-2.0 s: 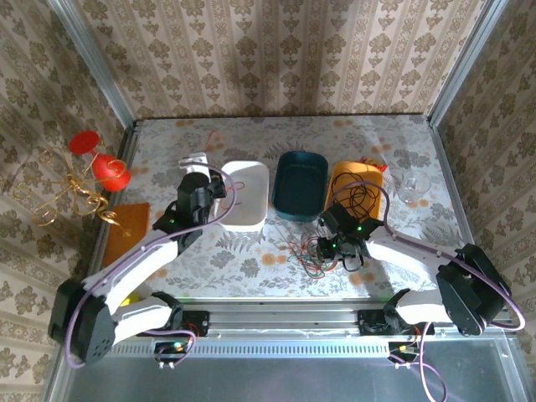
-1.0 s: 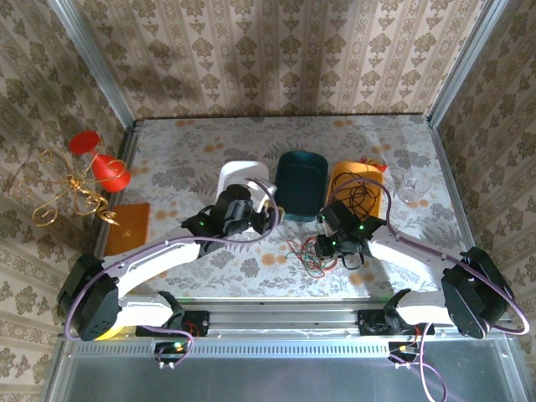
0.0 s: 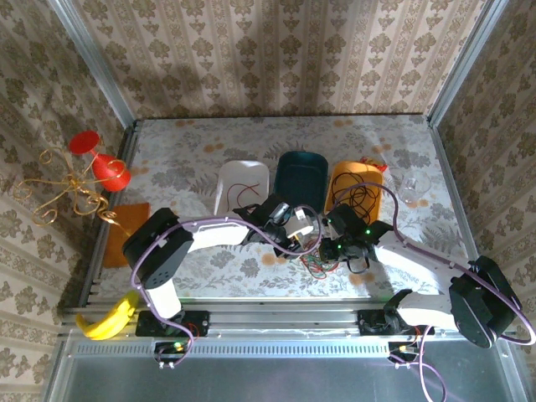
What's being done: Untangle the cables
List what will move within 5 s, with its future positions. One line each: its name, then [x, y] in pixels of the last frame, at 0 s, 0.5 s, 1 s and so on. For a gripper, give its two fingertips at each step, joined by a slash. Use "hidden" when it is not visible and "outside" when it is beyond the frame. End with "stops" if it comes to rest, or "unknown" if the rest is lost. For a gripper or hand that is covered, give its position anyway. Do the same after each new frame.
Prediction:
red cable: [310, 254] [311, 254] [309, 247] [307, 239] [294, 222] [263, 189] [232, 155] [244, 188] [244, 192] stops
green cable: [314, 260] [316, 260] [321, 260] [327, 260] [330, 260] [330, 260] [330, 260] [330, 260] [327, 260] stops
green cable: [316, 256] [318, 256] [322, 257] [327, 257] [330, 257] [330, 257] [330, 257] [330, 257] [327, 257] stops
green cable: [319, 252] [321, 252] [326, 253] [330, 255] [333, 255] [333, 255] [333, 255] [333, 255] [331, 254] stops
robot's left gripper: [297, 241]/[302, 251] [297, 248]/[300, 255] [297, 245]/[299, 250] [293, 238]/[293, 238] [263, 193]/[263, 193] [228, 164]/[228, 164] [221, 148]/[221, 148] [233, 194]/[233, 194] [249, 190]/[264, 197] [294, 227]/[304, 242] [308, 239]/[316, 250]
robot's right gripper: [323, 254]/[326, 254] [325, 253]/[328, 253] [326, 253]/[330, 253] [333, 253]/[337, 253] [340, 256]/[344, 256] [340, 256]/[344, 256] [340, 255]/[344, 256] [339, 255]/[343, 256] [336, 254]/[340, 255] [326, 261]/[330, 261] [332, 256]/[335, 256]

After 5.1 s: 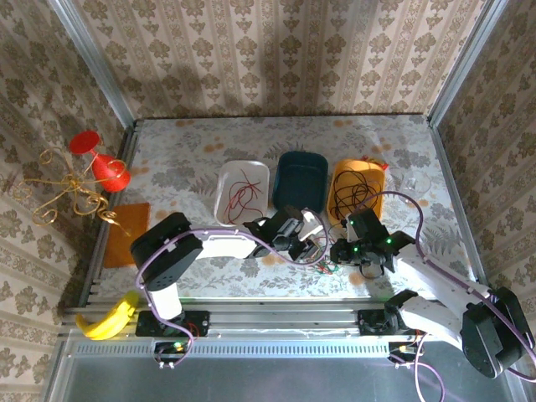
red cable: [322, 254] [322, 254] [320, 253] [311, 238] [299, 220] [295, 225] [291, 229] [274, 215] [254, 196] [241, 183] [242, 185]
green cable: [323, 260] [322, 261] [322, 261] [322, 254] [314, 248] [304, 258] [294, 268] [294, 271] [296, 272] stops
green cable: [324, 257] [323, 258] [324, 258] [323, 252] [315, 244] [303, 251] [292, 257] [293, 258] [298, 259] [302, 259] [304, 259]
green cable: [327, 251] [327, 252] [328, 253] [328, 249] [320, 244] [308, 246] [297, 248] [298, 248] [301, 247] [305, 247] [307, 247]
robot's left gripper: [309, 237]/[316, 246] [315, 234]/[321, 242] [318, 240]/[318, 240] [310, 214]/[311, 215] [258, 173]/[258, 173] [250, 177]/[251, 177] [276, 195]/[276, 195] [274, 195]/[275, 195] [246, 180]/[246, 180] [210, 162]/[211, 162] [220, 164]/[220, 164]
robot's right gripper: [332, 256]/[336, 256] [332, 255]/[336, 256] [335, 255]/[338, 255] [342, 256]/[346, 257] [344, 257]/[348, 258] [334, 255]/[339, 256] [302, 247]/[321, 245] [284, 263]/[302, 257] [297, 264]/[301, 262] [308, 261]/[312, 260] [312, 262]/[316, 261]

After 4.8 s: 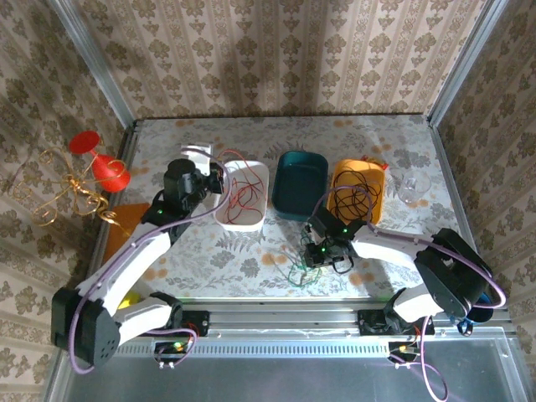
green cable: [300, 271] [300, 269] [302, 264] [304, 260] [303, 256] [288, 217] [284, 191] [292, 186] [299, 180] stops
green cable: [303, 259] [304, 259] [309, 256] [313, 253] [320, 252] [333, 252] [334, 253] [326, 252] [318, 252] [316, 252] [311, 253]
green cable: [307, 246] [307, 248] [313, 245] [318, 243] [325, 245] [336, 248] [338, 248] [332, 245] [326, 243] stops
robot's left gripper: [218, 160]/[218, 160] [222, 168]/[238, 169] [259, 173]/[276, 185] [292, 242]/[302, 258] [302, 250]/[303, 250] [275, 220]/[275, 220] [284, 179]/[285, 179] [299, 196]/[311, 210] [308, 233]/[313, 243] [312, 244]/[312, 245] [303, 243]/[303, 243]
robot's right gripper: [309, 261]/[314, 261] [312, 261]/[317, 260] [314, 261]/[319, 260] [318, 253]/[320, 253] [323, 249]/[325, 249] [342, 253]/[345, 253] [332, 255]/[335, 256] [327, 255]/[329, 255] [317, 255]/[320, 255] [317, 255]/[319, 256] [321, 249]/[328, 250]

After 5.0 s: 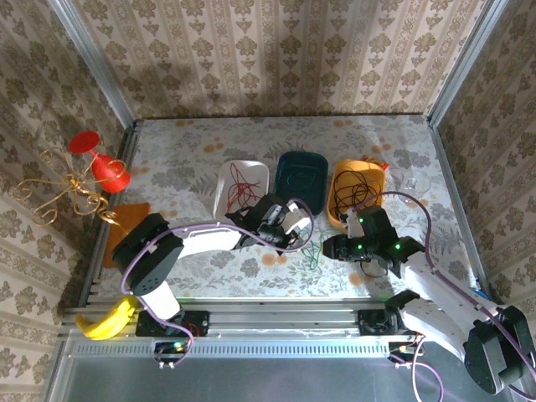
green cable: [311, 253] [310, 253] [309, 252] [296, 240] [275, 221] [265, 213] [255, 206] [258, 205] [267, 205] [276, 205] [285, 205]
green cable: [322, 244] [322, 244] [320, 242] [321, 241] [326, 243] [312, 235] [297, 189] [298, 178] stops
robot's left gripper: [302, 243]/[303, 243] [304, 243]/[304, 243] [304, 243]/[304, 243] [295, 232]/[295, 232] [261, 217]/[261, 218] [253, 210]/[253, 210] [241, 204]/[241, 204] [247, 207]/[248, 207] [267, 207]/[267, 207] [270, 207]/[270, 207] [280, 211]/[280, 211]
robot's right gripper: [321, 249]/[328, 250] [318, 256]/[326, 257] [315, 255]/[319, 256] [318, 242]/[319, 242] [345, 250]/[345, 251] [320, 245]/[321, 246] [308, 191]/[311, 192] [297, 197]/[310, 198] [276, 216]/[286, 217] [281, 211]/[288, 213] [292, 207]/[296, 210]

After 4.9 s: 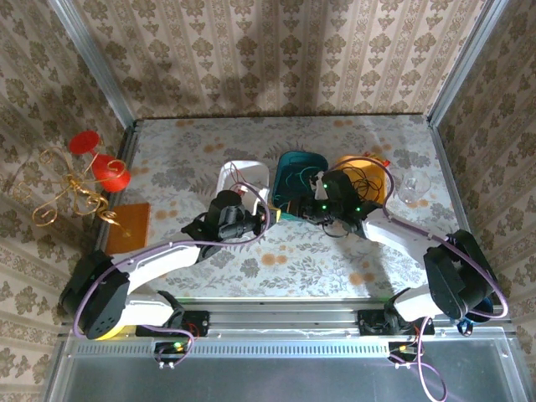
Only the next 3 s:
green cable: [283, 205] [293, 205] [303, 205] [311, 204] [307, 196] [303, 188] [302, 186]
robot's left gripper: [279, 212]/[279, 212] [282, 212]/[282, 212] [284, 210]/[284, 210] [273, 196]/[273, 196] [226, 199]/[226, 199] [145, 217]/[178, 206] [137, 221]/[168, 213]
robot's right gripper: [289, 208]/[296, 211] [300, 208]/[301, 208] [327, 209]/[328, 209] [320, 191]/[321, 192] [307, 179]/[321, 184] [370, 199]/[402, 206] [389, 208]/[419, 219]

